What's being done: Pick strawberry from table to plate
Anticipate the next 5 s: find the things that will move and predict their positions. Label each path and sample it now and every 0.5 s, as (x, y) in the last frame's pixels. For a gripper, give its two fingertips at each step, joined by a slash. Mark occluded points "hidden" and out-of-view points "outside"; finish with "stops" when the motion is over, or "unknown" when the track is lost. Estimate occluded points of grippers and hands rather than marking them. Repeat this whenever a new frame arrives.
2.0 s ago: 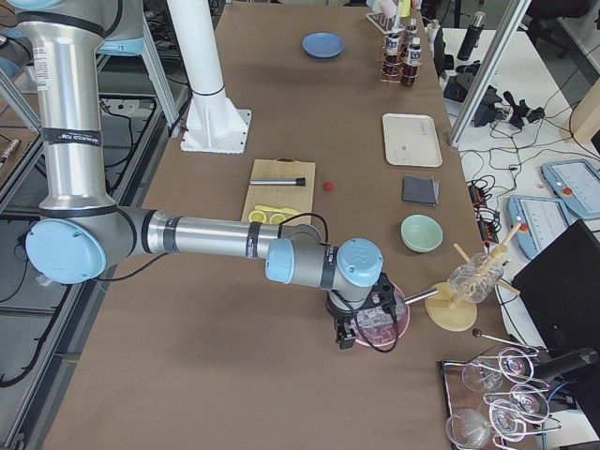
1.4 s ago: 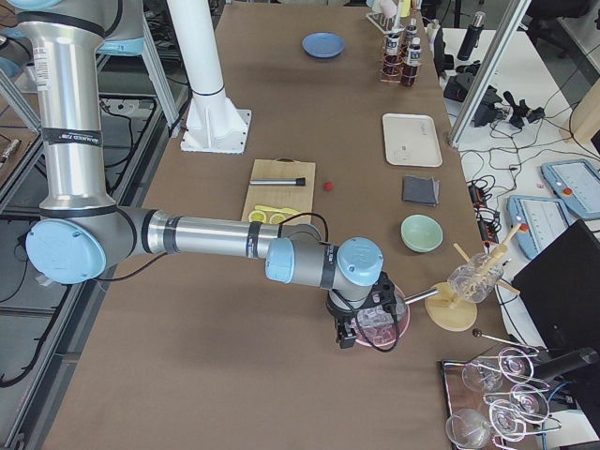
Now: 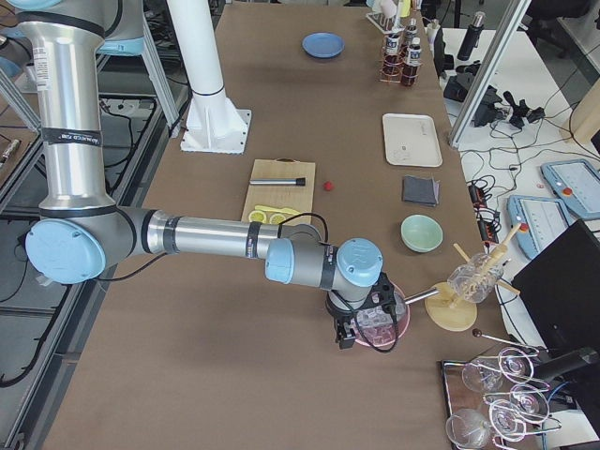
blue plate: (322, 45) (322, 45) (322, 45) (322, 45) (322, 45) (322, 45) (322, 45) (323, 45) (324, 45) (329, 53) (334, 68)
robot's left gripper: outside outside outside (326, 2)/(323, 10) (325, 21)/(322, 29) (325, 30)/(322, 37) (326, 33)/(323, 39) (327, 35)/(325, 40) (327, 40)/(327, 41) (331, 43)/(331, 44) (331, 61)/(331, 61)
robot's right gripper: (331, 306)/(340, 340) (330, 306)/(339, 341) (330, 306)/(339, 341) (331, 302)/(339, 336) (331, 294)/(339, 327) (331, 288)/(339, 321) (328, 282)/(337, 315) (325, 280)/(334, 313) (326, 280)/(335, 312) (339, 255)/(348, 286) (345, 204)/(349, 231)

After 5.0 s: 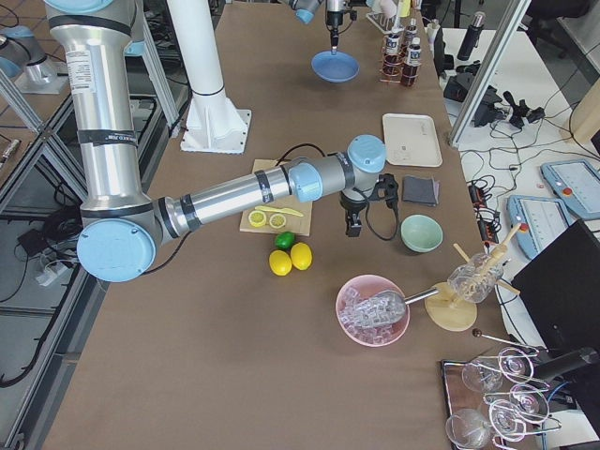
blue plate: (335, 66) (329, 90) (321, 111) (311, 123) (301, 134) stops
robot's left gripper: (331, 58)/(331, 58) (323, 91)/(323, 91) (304, 114)/(304, 114) (297, 120)/(297, 120) (295, 116)/(297, 121) (295, 116)/(298, 121) (309, 104)/(312, 109) (335, 72)/(336, 78) (340, 57)/(340, 64) (338, 54)/(338, 61) (337, 52)/(338, 59)
robot's right gripper: (345, 207)/(349, 235) (339, 176)/(340, 199) (326, 172)/(327, 192) (326, 174)/(327, 192) (328, 179)/(329, 195) (328, 182)/(328, 189) (330, 156)/(330, 163) (310, 134)/(309, 141) (296, 132)/(295, 138) (295, 133)/(294, 139) (302, 123)/(300, 139)

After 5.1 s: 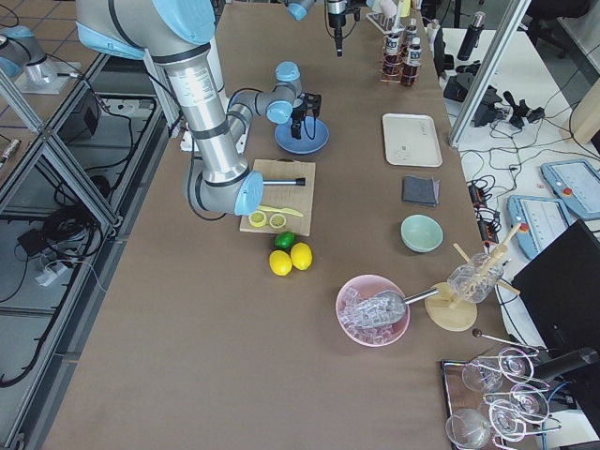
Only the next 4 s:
robot's left gripper: (337, 51)/(338, 58) (339, 30)/(339, 36) (335, 11)/(333, 18) (326, 4)/(323, 11) (329, 0)/(326, 7) stops
robot's right gripper: (306, 122)/(303, 139) (338, 142)/(338, 162) (354, 242)/(363, 270) (344, 300)/(353, 335) (342, 306)/(351, 341) stops

